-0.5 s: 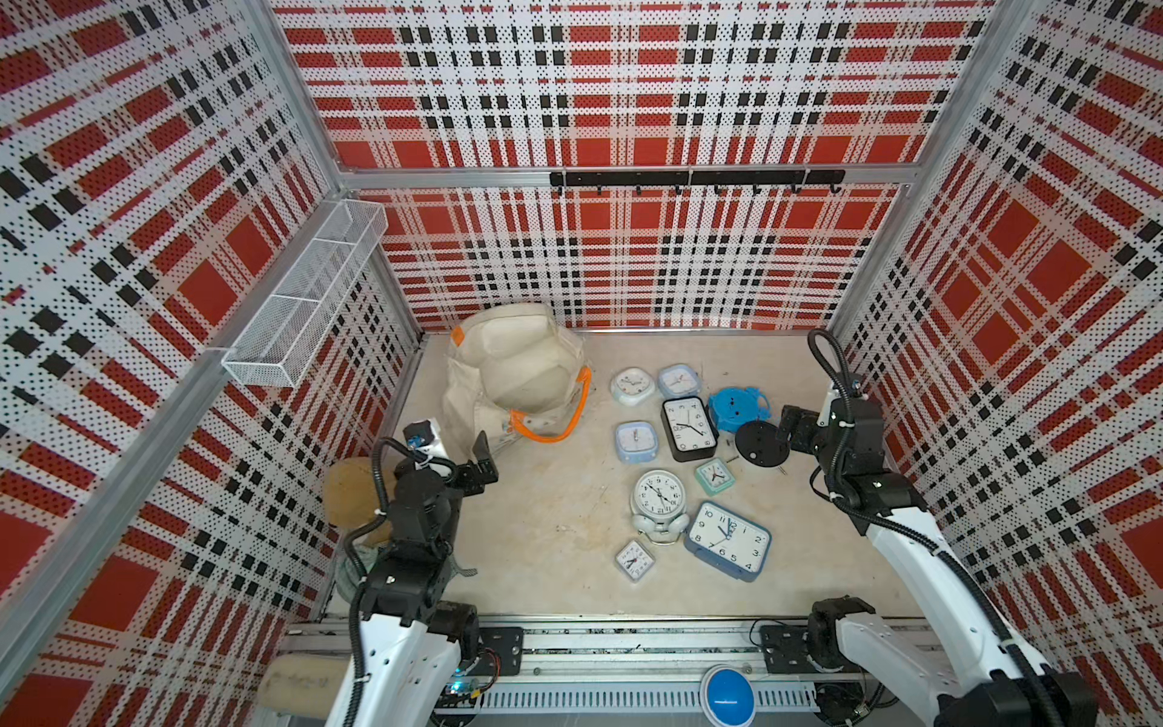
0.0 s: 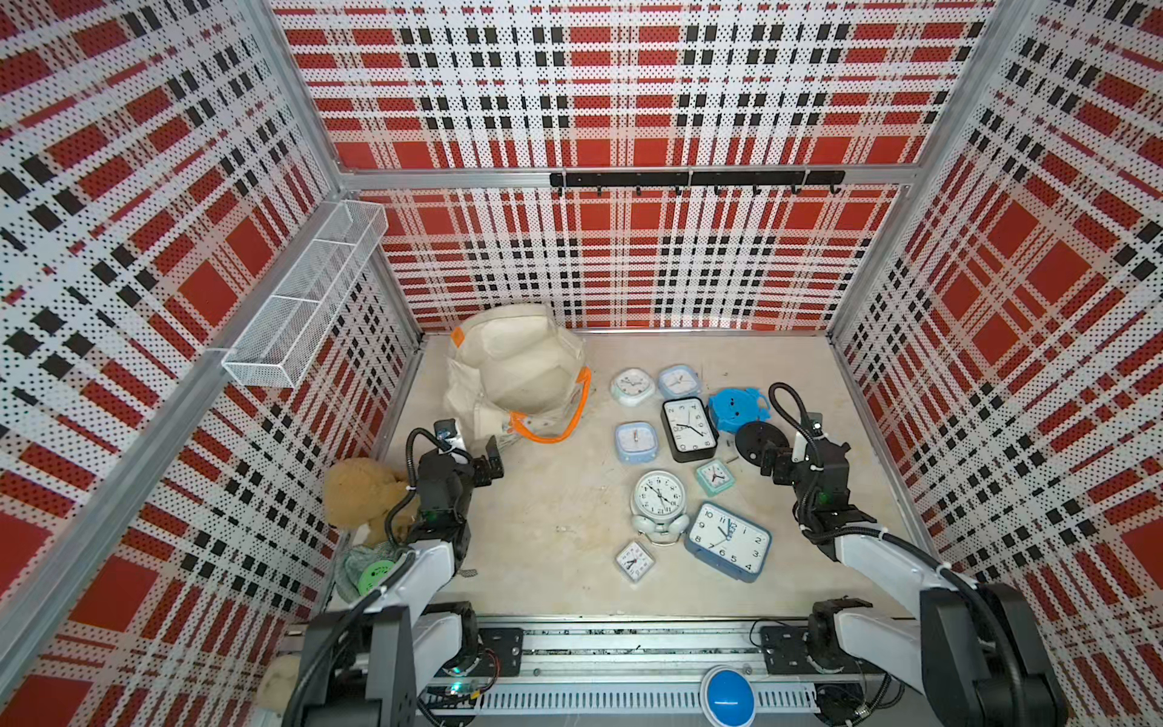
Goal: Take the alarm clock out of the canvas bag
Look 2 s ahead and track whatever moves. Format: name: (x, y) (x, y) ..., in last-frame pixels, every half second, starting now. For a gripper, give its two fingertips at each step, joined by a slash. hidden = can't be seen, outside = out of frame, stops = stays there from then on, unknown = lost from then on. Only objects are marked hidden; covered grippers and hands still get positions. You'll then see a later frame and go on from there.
robot's left gripper: (446, 445)/(493, 439) (469, 433)/(512, 432) (481, 417)/(524, 421) (481, 417)/(524, 421) unknown
robot's right gripper: (768, 442)/(815, 445) (757, 426)/(801, 425) (749, 427)/(791, 423) (749, 427)/(791, 423) unknown

